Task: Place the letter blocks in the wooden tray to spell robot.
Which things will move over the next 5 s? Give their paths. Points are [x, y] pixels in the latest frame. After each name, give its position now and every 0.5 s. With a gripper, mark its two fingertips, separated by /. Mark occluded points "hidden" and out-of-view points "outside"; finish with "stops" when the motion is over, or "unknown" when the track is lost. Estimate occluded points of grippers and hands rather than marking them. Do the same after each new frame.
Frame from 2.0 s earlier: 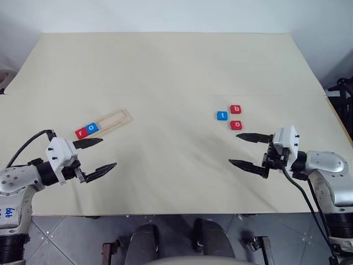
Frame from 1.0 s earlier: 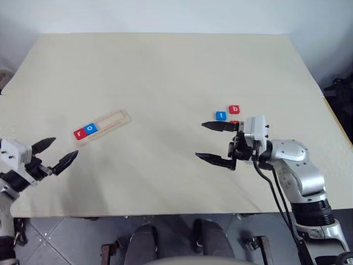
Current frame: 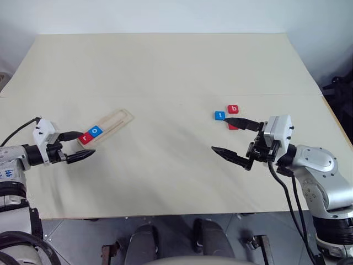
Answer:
wooden tray: [106, 128] [109, 128] [109, 128] [109, 128] [133, 135] [168, 145] [185, 148] [187, 149] [184, 149] [186, 149] [181, 149]
red letter r block: [85, 138] [90, 139] [90, 139] [90, 139] [113, 141] [147, 145] [164, 145] [166, 145] [163, 145] [164, 145] [159, 146]
blue letter o block: [95, 131] [99, 132] [99, 132] [100, 132] [124, 136] [158, 143] [175, 145] [177, 146] [174, 146] [175, 146] [170, 146]
left gripper: [84, 134]/[96, 150] [86, 132]/[100, 148] [87, 130]/[101, 145] [89, 131]/[102, 145] [114, 133]/[122, 150] [150, 135]/[153, 157] [168, 134]/[170, 157] [155, 131]/[159, 155] [130, 135]/[137, 160] [133, 140]/[143, 164] [131, 137]/[142, 161]
right gripper: [223, 119]/[211, 147] [220, 121]/[208, 148] [221, 122]/[209, 148] [221, 123]/[209, 149] [228, 131]/[216, 158] [242, 141]/[229, 168] [258, 151]/[243, 174] [268, 141]/[250, 161] [271, 122]/[250, 137] [243, 106]/[226, 114] [239, 104]/[223, 113]

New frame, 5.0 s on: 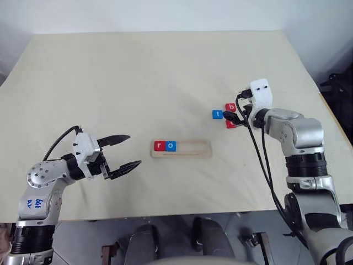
red letter b block: [231, 108] [231, 108] [234, 107] [245, 105] [239, 141] [238, 148] [239, 149] [225, 146] [196, 141] [182, 144] [181, 146]
left gripper: [131, 137]/[142, 161] [130, 137]/[142, 162] [132, 135]/[144, 160] [137, 134]/[148, 159] [146, 139]/[152, 167] [147, 141]/[152, 170] [149, 143]/[153, 173] [148, 143]/[154, 173] [145, 143]/[152, 171] stops
right gripper: [239, 104]/[223, 113] [236, 103]/[219, 107] [238, 103]/[225, 108] [248, 102]/[239, 107] [245, 138]/[231, 142] [237, 140]/[228, 158] [236, 140]/[236, 158] [222, 140]/[222, 152] [193, 135]/[193, 147] [179, 136]/[179, 151] [183, 137]/[183, 152]

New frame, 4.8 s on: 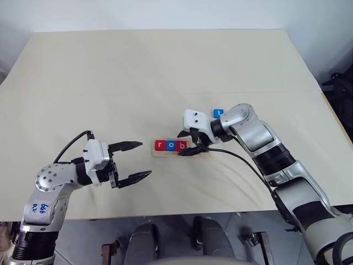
red letter b block: [181, 146] [180, 146] [181, 146] [190, 143] [191, 143] [189, 144] [184, 145] stops
left gripper: [143, 144]/[152, 171] [143, 141]/[152, 169] [143, 140]/[153, 168] [142, 141]/[152, 169] [141, 143]/[151, 170] [140, 144]/[150, 171] [139, 145]/[149, 172] [139, 144]/[148, 170] [141, 138]/[149, 165] [143, 133]/[152, 159] [144, 131]/[153, 156]
right gripper: [177, 136]/[178, 154] [191, 137]/[190, 150] [177, 145]/[177, 147] [178, 149]/[178, 151] [192, 142]/[192, 145] [195, 141]/[195, 143] [188, 143]/[188, 145] [216, 142]/[213, 148] [258, 139]/[245, 152] [257, 123]/[238, 135] [245, 114]/[228, 123]

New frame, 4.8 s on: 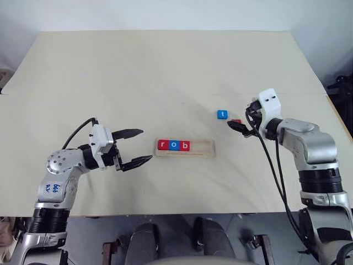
red letter o block: [237, 124] [236, 123] [235, 123] [237, 135] [238, 151] [238, 152] [238, 153] [218, 150] [196, 144] stops
left gripper: [143, 131]/[153, 156] [145, 131]/[155, 157] [146, 131]/[156, 157] [151, 131]/[159, 157] [155, 131]/[162, 157] [156, 135]/[162, 162] [156, 139]/[162, 167] [154, 138]/[161, 166] [153, 139]/[161, 167] [150, 139]/[158, 166] [147, 136]/[156, 163]
right gripper: [246, 112]/[227, 123] [244, 116]/[229, 124] [242, 120]/[230, 126] [244, 134]/[230, 138] [248, 148]/[226, 156] [242, 147]/[231, 159] [236, 147]/[237, 161] [217, 144]/[218, 156] [196, 138]/[196, 150] [222, 136]/[216, 150] [255, 133]/[242, 151]

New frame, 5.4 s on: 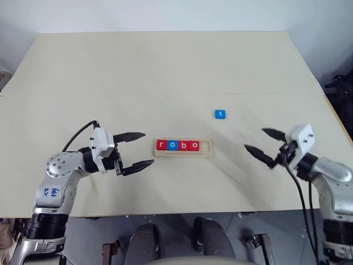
blue letter t block: [220, 114] [222, 114] [220, 113] [232, 118] [234, 142] [235, 148] [236, 149] [223, 146] [209, 143] [205, 145] [204, 145]
left gripper: [146, 134]/[154, 160] [147, 131]/[157, 157] [146, 132]/[157, 158] [149, 132]/[159, 158] [156, 132]/[164, 158] [155, 132]/[163, 159] [151, 134]/[159, 160] stops
right gripper: [262, 129]/[244, 145] [234, 105]/[216, 113] [226, 112]/[211, 117] [238, 118]/[227, 123] [243, 142]/[230, 145] [242, 142]/[228, 154] [236, 135]/[233, 156] [224, 136]/[222, 153] [212, 137]/[211, 150] [209, 138]/[209, 151] [216, 139]/[215, 148]

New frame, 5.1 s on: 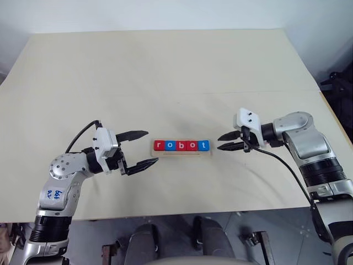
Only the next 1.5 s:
left gripper: [149, 132]/[159, 158] [149, 132]/[159, 158] [148, 132]/[158, 158] [129, 135]/[139, 160]
right gripper: [217, 140]/[217, 147] [210, 145]/[210, 147] [211, 145]/[211, 147] [243, 140]/[240, 165]

